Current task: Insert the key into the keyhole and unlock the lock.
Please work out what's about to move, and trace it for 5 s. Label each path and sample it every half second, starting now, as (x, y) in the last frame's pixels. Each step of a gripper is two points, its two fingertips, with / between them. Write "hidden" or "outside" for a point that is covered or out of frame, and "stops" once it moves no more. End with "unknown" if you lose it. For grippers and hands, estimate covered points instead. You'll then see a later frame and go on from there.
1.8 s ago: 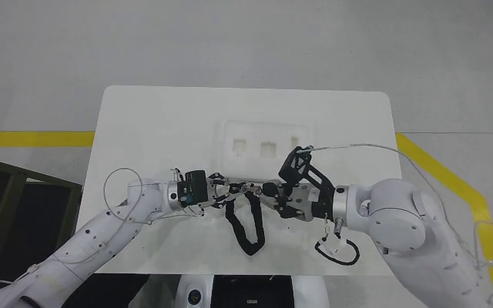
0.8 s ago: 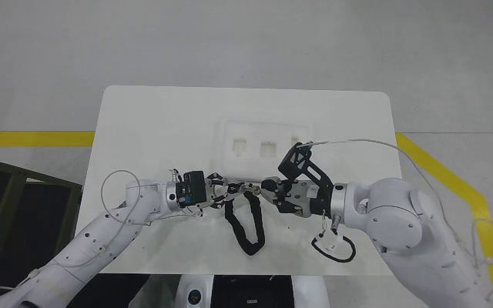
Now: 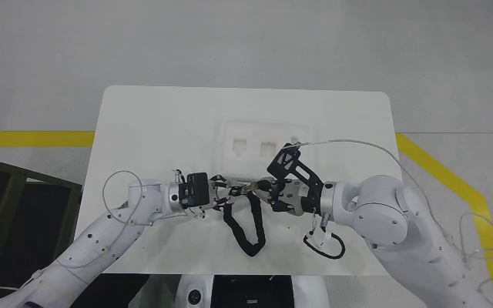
black chain lock: (244, 218) (244, 218) (245, 218) (245, 218) (246, 219) (248, 220) (248, 220) (247, 219) (246, 215) (249, 210) (253, 208)
bunch of keys: (249, 189) (248, 189) (250, 188) (252, 187) (253, 187) (253, 189) (252, 188) (252, 184) (254, 180) (262, 178) (270, 178)
robot's left gripper: (247, 187)/(248, 190) (247, 187)/(247, 190) (244, 186)/(244, 188) (249, 190)/(249, 193) (256, 190)/(256, 193) (256, 190)/(256, 193) (257, 191)/(257, 193) (256, 190)/(256, 192) (248, 182)/(248, 185) (261, 180)/(261, 183) (268, 179)/(268, 183)
robot's right gripper: (255, 192)/(255, 192) (252, 195)/(252, 194) (258, 182)/(267, 169) (261, 172)/(261, 171) (249, 175)/(249, 174) (246, 178)/(246, 178) (247, 177)/(247, 177) (252, 171)/(252, 170) (271, 192)/(280, 174) (257, 206)/(267, 179) (258, 190)/(259, 187)

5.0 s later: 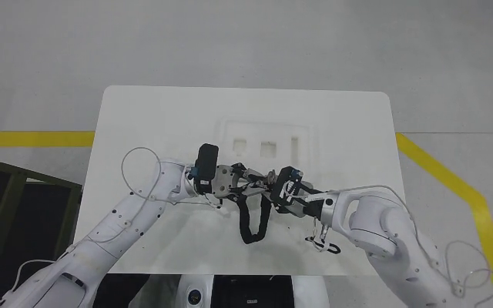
bunch of keys: (270, 178) (263, 174) (246, 176) (249, 174) (251, 172) (248, 172) (253, 172) (259, 177) (263, 182) stops
robot's left gripper: (268, 179)/(268, 183) (264, 177)/(264, 181) (262, 164)/(262, 193) (254, 157)/(254, 199) (254, 162)/(253, 203) (259, 171)/(258, 193) (259, 179)/(258, 186) (257, 176)/(256, 184) (254, 180)/(254, 188) (258, 185)/(257, 192) (260, 186)/(260, 193)
robot's right gripper: (258, 190)/(259, 187) (259, 189)/(259, 188) (258, 189)/(258, 187) (261, 185)/(262, 183) (261, 186)/(261, 185) (260, 187)/(261, 185) (260, 185)/(261, 183) (259, 193)/(269, 172) (277, 175)/(285, 161) (277, 172)/(278, 172) (264, 181)/(264, 180)

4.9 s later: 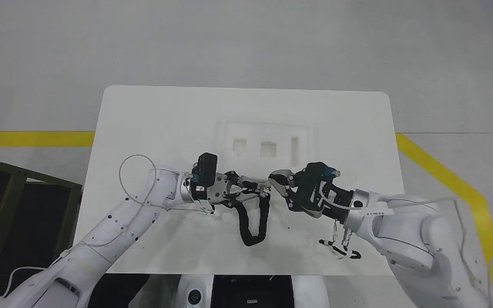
bunch of keys: (265, 185) (265, 185) (265, 185) (265, 185) (264, 187) (265, 189) (265, 192) (265, 194) stops
robot's right gripper: (267, 180)/(267, 179) (266, 175)/(267, 175) (265, 180)/(265, 180) (268, 177)/(268, 176) (273, 172)/(273, 172) (272, 202)/(277, 164) (267, 205)/(266, 177) (264, 195)/(264, 193) (260, 202)/(260, 200) stops

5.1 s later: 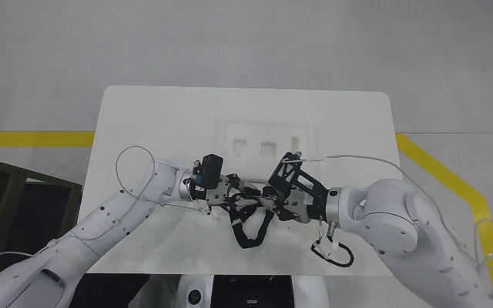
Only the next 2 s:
black chain lock: (250, 218) (246, 219) (242, 219) stops
bunch of keys: (262, 196) (256, 195) (249, 195) (249, 188) (250, 186)
robot's left gripper: (261, 192)/(259, 199) (240, 185)/(240, 191) (237, 190)/(236, 197) (234, 177)/(234, 208) (223, 146)/(227, 198)
robot's right gripper: (259, 202)/(262, 196) (260, 211)/(286, 163) (272, 211)/(299, 164) (276, 210)/(303, 165) (290, 194)/(318, 150)

